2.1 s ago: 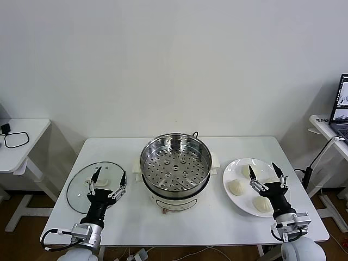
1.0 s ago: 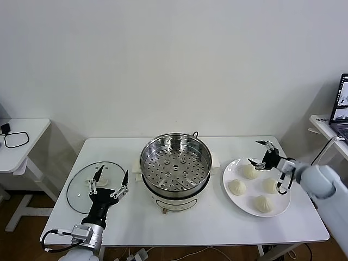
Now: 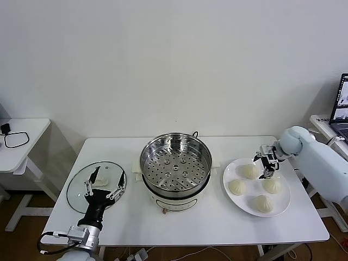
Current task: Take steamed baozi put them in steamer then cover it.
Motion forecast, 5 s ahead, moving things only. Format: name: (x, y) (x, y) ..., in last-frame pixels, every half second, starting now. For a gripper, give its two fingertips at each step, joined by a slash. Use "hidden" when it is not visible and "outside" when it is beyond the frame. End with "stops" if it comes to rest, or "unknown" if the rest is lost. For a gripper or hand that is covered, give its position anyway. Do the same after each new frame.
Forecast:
white baozi: (250, 171) (250, 171) (249, 170) (253, 163) (239, 145) (204, 137) (180, 143) (177, 149) (176, 152) stops
robot's left gripper: (98, 167)/(123, 171) (96, 167)/(122, 171) (96, 167)/(122, 171) (97, 166)/(123, 170) (94, 165)/(120, 169) (86, 166)/(113, 170) (76, 168)/(103, 171) (73, 169)/(100, 172) (73, 170)/(100, 172) (75, 169)/(102, 171) (80, 168)/(107, 171)
robot's right gripper: (255, 161)/(260, 178) (251, 162)/(256, 178) (251, 164)/(255, 177) (254, 154)/(259, 168) (227, 131)/(241, 143) (187, 134)/(205, 138) (171, 144)/(188, 145) (171, 149)/(187, 151) (173, 140)/(193, 145) (221, 136)/(237, 152) (241, 162)/(251, 180)

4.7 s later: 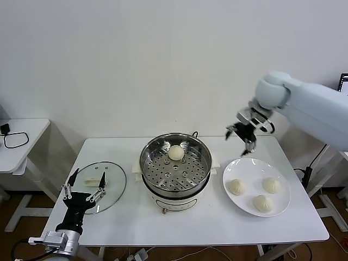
white baozi: (237, 187) (237, 187) (237, 187) (236, 187) (238, 184) (237, 171) (214, 155) (179, 155) (162, 161) (156, 168) (156, 168)
robot's left gripper: (77, 168)/(104, 171) (81, 168)/(108, 172) (83, 169)/(109, 172) (84, 169)/(110, 173) (83, 169)/(110, 172) (85, 167)/(111, 171) (83, 165)/(110, 169) (77, 166)/(104, 169) (73, 167)/(100, 170) (72, 167)/(99, 170) (77, 166)/(103, 170)
robot's right gripper: (235, 147)/(248, 165) (243, 168)/(250, 187) (239, 177)/(245, 195) (237, 178)/(241, 195) (239, 179)/(243, 193) (240, 158)/(243, 174) (209, 146)/(212, 163) (173, 148)/(176, 164) (158, 156)/(160, 171) (162, 152)/(164, 171) (209, 143)/(214, 162)

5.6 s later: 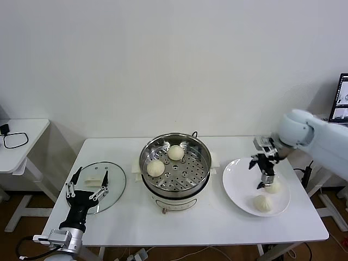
white baozi: (263, 203) (263, 203) (263, 203) (263, 202) (258, 181) (240, 157) (206, 149) (186, 157) (175, 173) (175, 181) (175, 182)
robot's right gripper: (255, 173)/(262, 193) (264, 188)/(272, 208) (264, 193)/(271, 212) (264, 195)/(270, 210) (262, 173)/(267, 188) (236, 132)/(246, 147) (194, 136)/(211, 144) (175, 159)/(193, 161) (168, 173)/(186, 173) (168, 181)/(186, 180) (174, 164)/(196, 167)

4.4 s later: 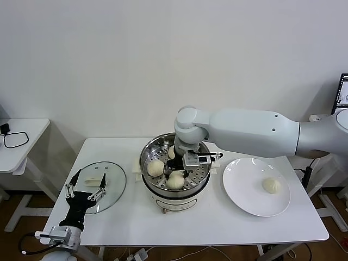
white baozi: (271, 185) (271, 185) (271, 185) (271, 185) (271, 185) (271, 185) (271, 185) (271, 185) (262, 174) (247, 157) (223, 152)
robot's left gripper: (79, 169)/(105, 173) (79, 169)/(105, 172) (81, 169)/(107, 173) (85, 168)/(111, 173) (85, 169)/(111, 174) (86, 170)/(112, 174) (87, 170)/(113, 174) (87, 170)/(113, 174) (90, 169)/(115, 173) (91, 168)/(116, 173) (87, 168)/(112, 172)
robot's right gripper: (168, 180)/(186, 179) (170, 172)/(192, 173) (211, 142)/(230, 156) (261, 153)/(273, 171) (273, 168)/(283, 186) (274, 174)/(282, 192) (271, 176)/(279, 194) (270, 177)/(277, 192) (272, 171)/(278, 186) (253, 149)/(259, 166) (219, 142)/(225, 160)

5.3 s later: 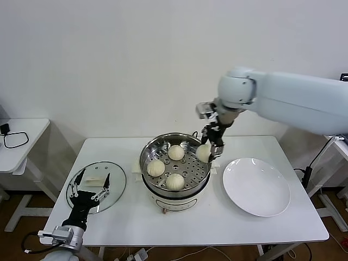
white baozi: (205, 153) (196, 161) (193, 166) stops
robot's left gripper: (84, 168)/(109, 173) (80, 170)/(105, 173) (78, 170)/(104, 173) (76, 170)/(101, 173) (73, 164)/(100, 168) (78, 159)/(105, 163) (82, 161)/(108, 165) (80, 167)/(105, 174) (83, 176)/(96, 188) (88, 175)/(95, 187) (92, 169)/(96, 181)
robot's right gripper: (204, 146)/(211, 163) (194, 154)/(200, 169) (193, 157)/(199, 173) (195, 147)/(202, 165) (203, 131)/(204, 151) (221, 105)/(206, 122) (243, 132)/(221, 139) (253, 160)/(230, 162) (253, 171)/(230, 171) (252, 175)/(230, 174) (252, 177)/(229, 177)

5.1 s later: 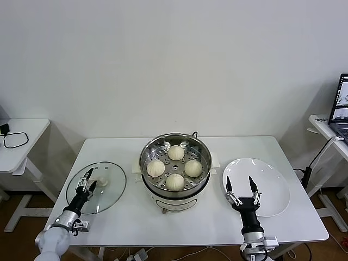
glass lid with white handle: (96, 187) (96, 187) (96, 187) (88, 178) (84, 164) (120, 159) (156, 154) (170, 155) (175, 159) stops
robot's left gripper: (92, 168)/(96, 180) (93, 164)/(97, 174) (97, 169)/(98, 172) (90, 161)/(91, 162) (83, 144)/(85, 146) (121, 136)/(122, 138) (158, 131)/(159, 134) (171, 133)/(171, 135) (177, 137)/(178, 139) (179, 139)/(179, 141) (180, 139)/(180, 141)

